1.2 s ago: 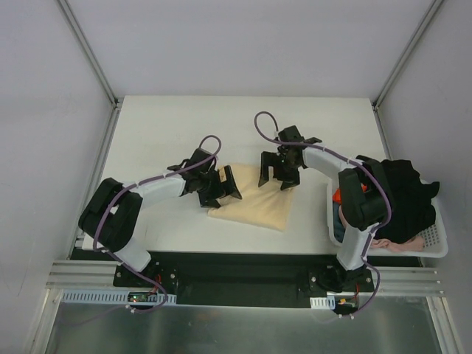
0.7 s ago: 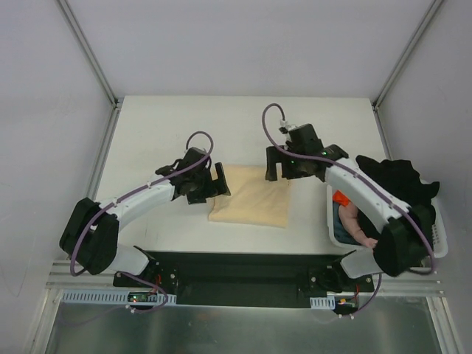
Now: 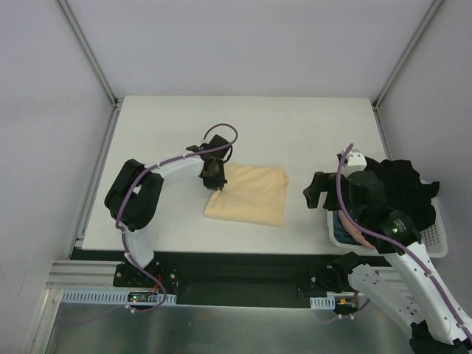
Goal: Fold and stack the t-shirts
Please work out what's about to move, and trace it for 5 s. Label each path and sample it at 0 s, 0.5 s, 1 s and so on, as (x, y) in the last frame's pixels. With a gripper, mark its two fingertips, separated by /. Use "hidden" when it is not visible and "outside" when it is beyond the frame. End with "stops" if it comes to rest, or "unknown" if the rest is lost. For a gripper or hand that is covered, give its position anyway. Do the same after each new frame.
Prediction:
folded pale yellow t-shirt: (249, 195) (202, 193) (156, 191) (139, 184) (135, 181) (135, 181) (135, 181) (132, 182) (128, 182) stops
robot's left gripper: (217, 188)/(219, 188) (169, 193)/(169, 193) (118, 188)/(119, 188) (110, 181)/(111, 181) (97, 173)/(111, 175) (103, 149)/(129, 146) (179, 180)/(203, 176) (175, 195)/(198, 189) (162, 202)/(185, 194) (166, 186)/(189, 178) (151, 184)/(177, 176)

